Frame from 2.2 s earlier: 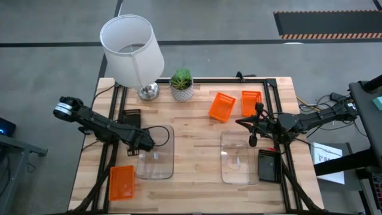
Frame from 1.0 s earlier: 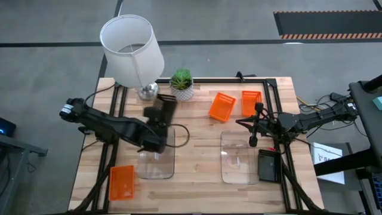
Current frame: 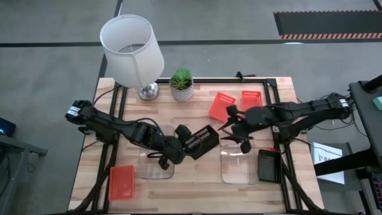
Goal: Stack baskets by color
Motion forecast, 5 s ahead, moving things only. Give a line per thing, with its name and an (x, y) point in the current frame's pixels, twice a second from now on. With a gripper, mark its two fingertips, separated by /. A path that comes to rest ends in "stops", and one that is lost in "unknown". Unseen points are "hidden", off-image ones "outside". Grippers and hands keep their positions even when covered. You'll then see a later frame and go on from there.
black plastic basket: (202, 142) (205, 151) (209, 161) (208, 160) (211, 148) (223, 129) (246, 126) (263, 143) (275, 160) (274, 166) (272, 165)
robot's left gripper: (189, 152)/(189, 152) (190, 161)/(190, 161) (192, 164)/(192, 164) (193, 162)/(193, 162) (194, 148)/(190, 152) (188, 131)/(185, 136) (188, 118)/(187, 124) (189, 115)/(189, 121) stops
robot's right gripper: (221, 138)/(218, 131) (224, 148)/(218, 143) (229, 161)/(222, 157) (225, 161)/(225, 161) (223, 158)/(223, 158) (225, 141)/(225, 141) (245, 138)/(245, 138) (261, 163)/(261, 163) (273, 179)/(273, 179) (273, 184)/(273, 184) (272, 182)/(272, 182)

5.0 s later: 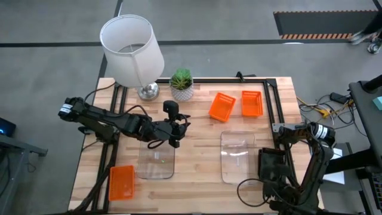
robot's left gripper: (190, 115)/(190, 121) (190, 116)/(190, 121) (190, 116)/(190, 121) (190, 116)/(190, 122) (190, 116)/(190, 122) (190, 116)/(190, 122) (190, 116)/(190, 122) (192, 132)/(191, 138) (189, 135)/(188, 140) (190, 135)/(189, 140) (193, 134)/(192, 140)
robot's right gripper: (272, 182)/(272, 182) (271, 184)/(272, 181) (274, 189)/(275, 186) (270, 186)/(270, 186) (270, 187)/(271, 183) (269, 184)/(269, 184) (266, 182)/(266, 182) (253, 171)/(253, 171) (240, 148)/(240, 148) (236, 146)/(236, 146) (232, 156)/(232, 151)

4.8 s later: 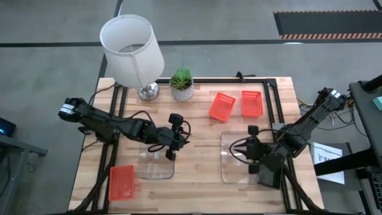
clear plastic bin: (239, 157) (239, 157) (239, 157) (239, 157) (238, 157) (236, 157) (230, 152) (221, 144) (210, 137) (194, 132) (194, 128)
robot's left gripper: (191, 134)/(190, 140) (194, 134)/(194, 140) (194, 138)/(193, 144) (195, 138)/(194, 144) (195, 138)/(194, 144) (194, 145)/(192, 152) (189, 143)/(188, 149) (181, 143)/(181, 150) (166, 130)/(167, 136) (150, 115)/(153, 122) (147, 119)/(148, 127)
robot's right gripper: (234, 149)/(234, 147) (231, 171)/(230, 164) (234, 179)/(234, 171) (237, 189)/(236, 181) (237, 189)/(237, 183) (235, 184)/(235, 184) (233, 180)/(233, 180) (226, 171)/(226, 171) (215, 165)/(215, 165) (199, 161)/(199, 161) (193, 153)/(193, 153)

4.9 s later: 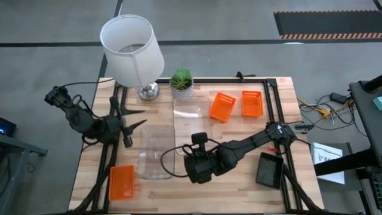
clear plastic bin: (192, 126) (199, 134) (206, 136) (210, 136) (210, 136) (210, 136) (210, 136) (210, 136) (210, 136) (210, 136) (215, 138)
robot's left gripper: (145, 112)/(147, 119) (167, 147)/(166, 154) (178, 155)/(177, 162) (182, 158)/(181, 165) (199, 161)/(198, 168) (213, 158)/(212, 170) (221, 160)/(220, 171) (218, 158)/(217, 169) (218, 157)/(217, 167) (217, 159)/(217, 165) (217, 161)/(217, 161)
robot's right gripper: (192, 154)/(192, 154) (200, 159)/(200, 159) (209, 161)/(209, 161) (211, 163)/(210, 158) (219, 160)/(218, 155) (223, 148)/(223, 141) (229, 144)/(229, 137) stops

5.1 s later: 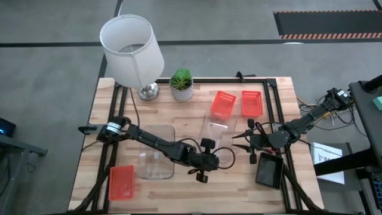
clear plastic bin: (215, 138) (211, 137) (200, 142) (183, 140) (160, 137) (154, 137) (154, 138) (154, 140) (155, 146) (158, 151) (158, 150)
robot's left gripper: (217, 162)/(217, 162) (211, 161)/(211, 161) (198, 170)/(198, 170) (177, 164)/(177, 164) (163, 161)/(163, 161) (161, 164)/(161, 164) (159, 168)/(159, 168) (159, 170)/(159, 170) (159, 174)/(159, 174) stops

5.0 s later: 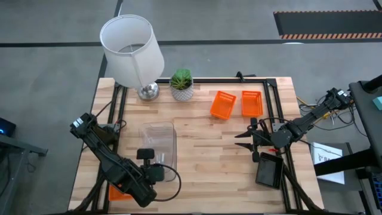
orange plastic basket: (223, 105) (223, 105) (223, 105) (223, 105) (223, 105) (223, 105) (223, 105) (223, 105) (222, 106) (220, 109) (216, 114)
robot's left gripper: (158, 174)/(158, 174) (157, 172)/(157, 173) (157, 167)/(158, 175) (173, 166)/(173, 172) (174, 141)/(175, 146) (175, 129)/(175, 133) (176, 127)/(176, 132) (176, 125)/(176, 129) (175, 124)/(176, 128) (179, 131)/(179, 135) (189, 137)/(188, 141)
robot's right gripper: (235, 143)/(235, 138) (235, 143)/(235, 138) (235, 143)/(235, 138) (235, 143)/(235, 138) (231, 141)/(232, 136) (225, 128)/(227, 123) (223, 119)/(224, 113) (221, 120)/(224, 113) (221, 122)/(222, 117) (221, 118)/(221, 118) (220, 126)/(220, 126)

